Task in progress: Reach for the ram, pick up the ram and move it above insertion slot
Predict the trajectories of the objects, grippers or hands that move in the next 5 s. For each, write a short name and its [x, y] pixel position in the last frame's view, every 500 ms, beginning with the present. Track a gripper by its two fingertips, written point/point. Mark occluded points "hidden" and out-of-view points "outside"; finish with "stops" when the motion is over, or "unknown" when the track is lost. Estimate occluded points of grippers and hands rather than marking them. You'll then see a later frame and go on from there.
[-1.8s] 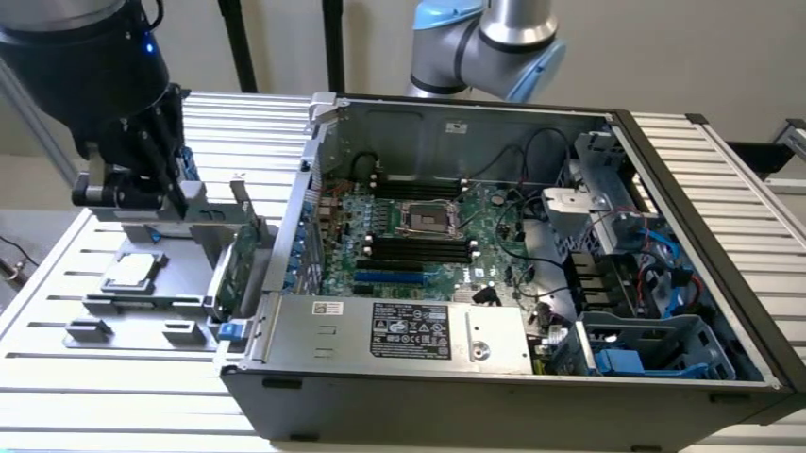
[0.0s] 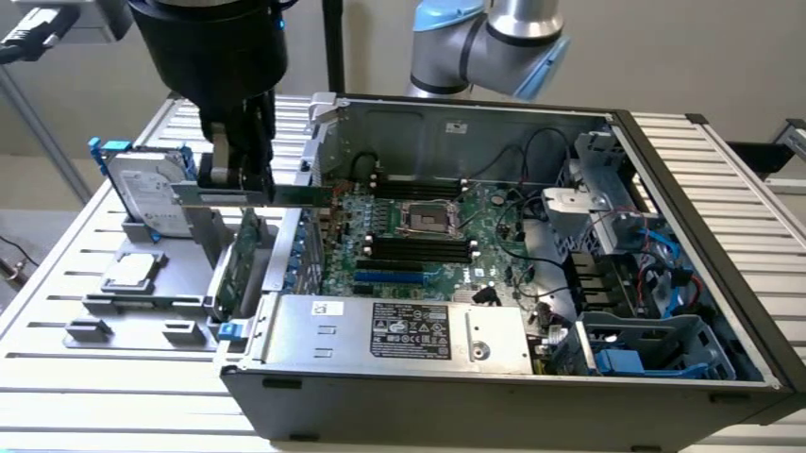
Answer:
green RAM stick: [252, 195] [279, 196] [305, 196] [327, 193] [345, 185] [358, 175] [369, 165] [380, 157] [390, 150] [401, 148] [413, 148]
gripper: [276, 196]/[276, 199] [303, 196]/[302, 200] [329, 197]/[328, 201] [352, 195]/[352, 198] [366, 187]/[366, 190] [377, 178]/[377, 181] [388, 169]/[388, 172] [397, 161]/[397, 163] [406, 154]/[406, 156] [417, 150]/[417, 153] [427, 151]/[428, 153]

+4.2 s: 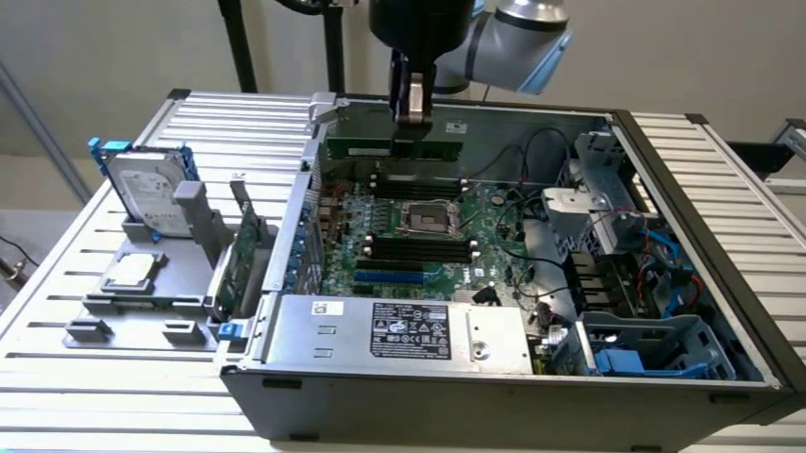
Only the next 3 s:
green RAM stick: [394, 148] [406, 148] [415, 149] stops
gripper: [410, 152]/[411, 154] [422, 150]/[422, 153] [431, 152]/[431, 154] stops

